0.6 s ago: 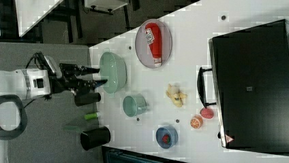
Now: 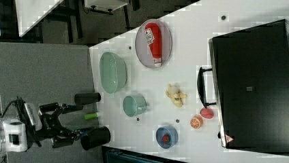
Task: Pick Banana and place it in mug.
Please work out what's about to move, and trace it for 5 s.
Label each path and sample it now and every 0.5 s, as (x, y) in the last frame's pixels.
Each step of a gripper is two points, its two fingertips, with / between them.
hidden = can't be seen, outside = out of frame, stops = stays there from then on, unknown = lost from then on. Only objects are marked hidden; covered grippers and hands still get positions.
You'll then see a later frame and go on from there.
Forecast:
yellow peeled toy banana: (176, 95) (176, 95) (176, 95) (176, 95) (176, 94) (175, 94) (160, 96) (138, 99) (112, 103) (107, 108) (102, 113)
black two-finger gripper: (83, 108)/(94, 128) (110, 101)/(122, 117) (138, 94)/(150, 106) (157, 91)/(168, 99) (167, 92)/(175, 98) (176, 94)/(181, 96) (161, 97)/(166, 99) (140, 100)/(145, 102) (114, 104)/(120, 106) (109, 108)/(114, 110) (105, 113)/(108, 115)

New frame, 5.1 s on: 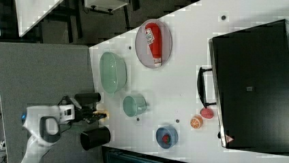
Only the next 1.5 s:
yellow peeled toy banana: (101, 114) (112, 110) (124, 106) (130, 105)
black two-finger gripper: (103, 114)/(107, 116) (110, 108)/(116, 114) (117, 103)/(125, 112) (118, 100)/(126, 111)

